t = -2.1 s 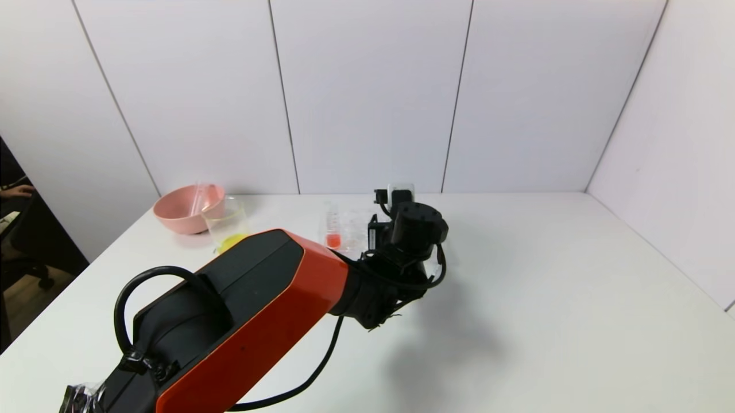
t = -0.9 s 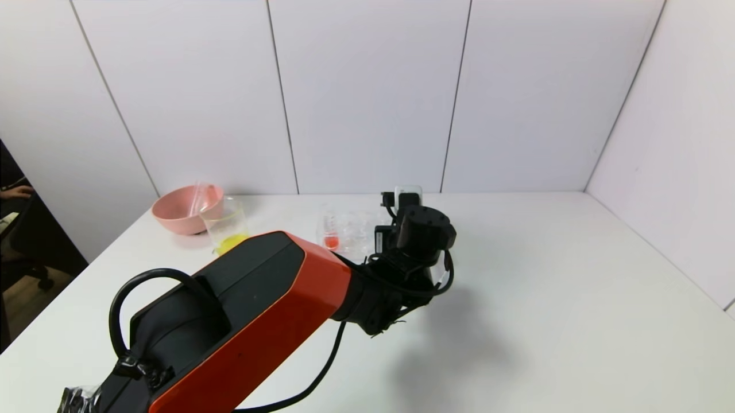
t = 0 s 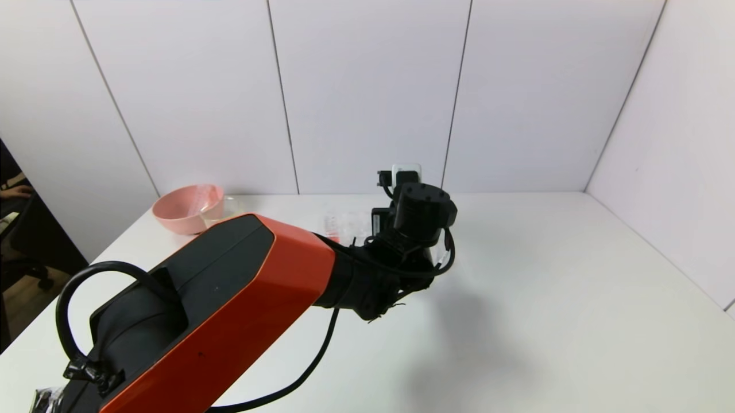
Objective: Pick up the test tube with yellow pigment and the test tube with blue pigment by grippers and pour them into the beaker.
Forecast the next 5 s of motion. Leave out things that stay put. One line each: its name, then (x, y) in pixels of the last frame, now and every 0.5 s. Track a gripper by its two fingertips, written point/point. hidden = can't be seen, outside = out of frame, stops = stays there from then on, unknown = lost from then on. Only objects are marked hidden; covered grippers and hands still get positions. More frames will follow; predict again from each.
test tube with blue pigment: hidden hidden hidden hidden hidden (252, 82) (177, 95) (160, 122) (166, 143) (167, 161) (173, 173)
robot's left gripper: (390, 199)/(401, 198) (390, 184)/(402, 184) (393, 166)/(406, 166) (378, 124)/(393, 124) (318, 79)/(334, 79) (242, 71)/(256, 71) (168, 87)/(181, 87) (148, 112)/(161, 113) (163, 137)/(174, 141) (166, 155)/(175, 162) (178, 164)/(184, 173)

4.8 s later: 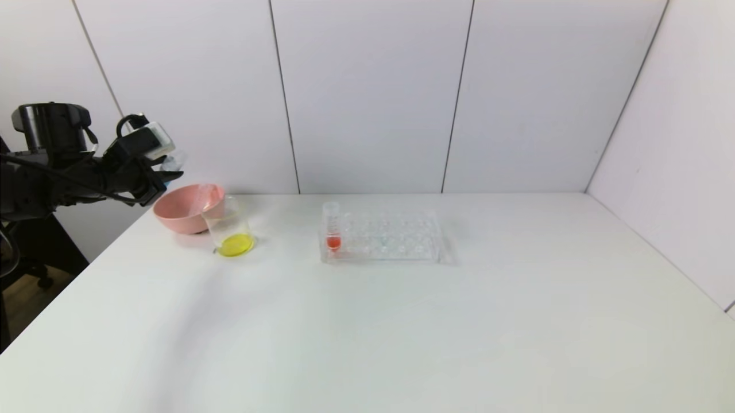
test tube with blue pigment: (170, 171) (176, 178) (178, 190) (176, 195) (179, 196) (182, 199) (184, 201) (187, 202) (190, 204) (193, 203) (197, 201)
robot's left gripper: (173, 163)/(179, 172) (184, 168)/(188, 178) (187, 184)/(190, 194) (177, 190)/(178, 201) (182, 190)/(182, 201) (185, 196)/(185, 206) (186, 198)/(185, 208) (182, 201)/(181, 212) (184, 201)/(182, 211) (192, 198)/(190, 208) (197, 196)/(195, 206)

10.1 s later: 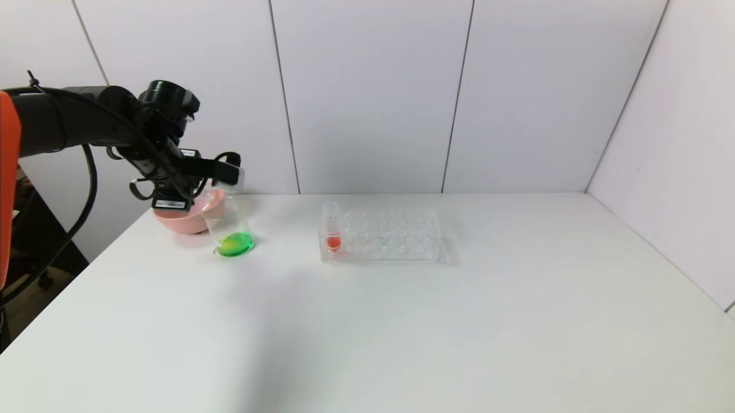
test tube with blue pigment: (204, 195) (190, 186) (168, 160) (181, 170) (183, 192) (189, 212) stops
robot's left gripper: (195, 189)/(193, 199) (195, 178)/(201, 186) (168, 148)/(176, 150) (185, 165)/(192, 166) (180, 180)/(189, 182) (166, 171)/(194, 176) (89, 54)/(134, 63) outside outside outside outside

